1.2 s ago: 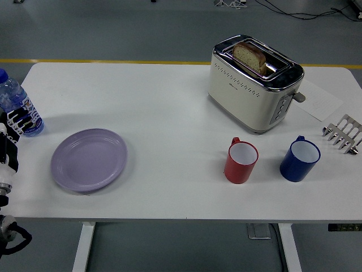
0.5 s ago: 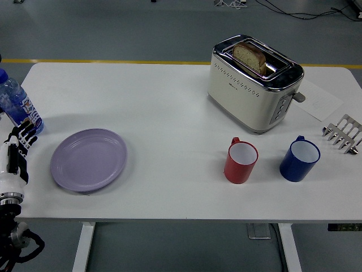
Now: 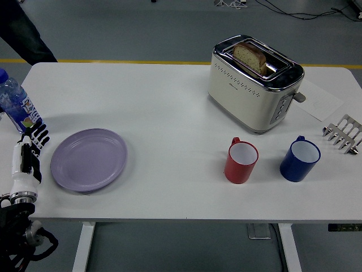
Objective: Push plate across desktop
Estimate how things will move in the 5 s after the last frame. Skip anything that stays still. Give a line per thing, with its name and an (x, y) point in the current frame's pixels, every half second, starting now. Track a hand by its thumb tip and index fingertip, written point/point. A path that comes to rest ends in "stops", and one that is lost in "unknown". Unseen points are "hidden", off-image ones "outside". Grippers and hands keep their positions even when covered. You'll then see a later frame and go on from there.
purple plate: (89, 160) (89, 160) (96, 157) (108, 155) (129, 159) (152, 163) (171, 166) stops
black and white robot hand: (28, 129)/(40, 122) (37, 130)/(50, 125) (49, 129)/(61, 123) (61, 128)/(75, 122) (85, 128)/(99, 123) (111, 126)/(125, 122) (131, 123)/(146, 119) (121, 112)/(136, 108) (64, 90)/(82, 86) (16, 93)/(38, 91) (3, 106)/(26, 104)

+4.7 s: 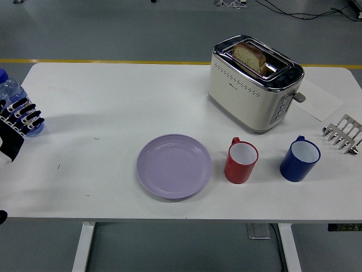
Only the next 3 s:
black and white robot hand: (3, 101)/(27, 100) (2, 109)/(25, 107) (1, 115)/(21, 111) (0, 116)/(20, 112) (1, 114)/(22, 111) stops

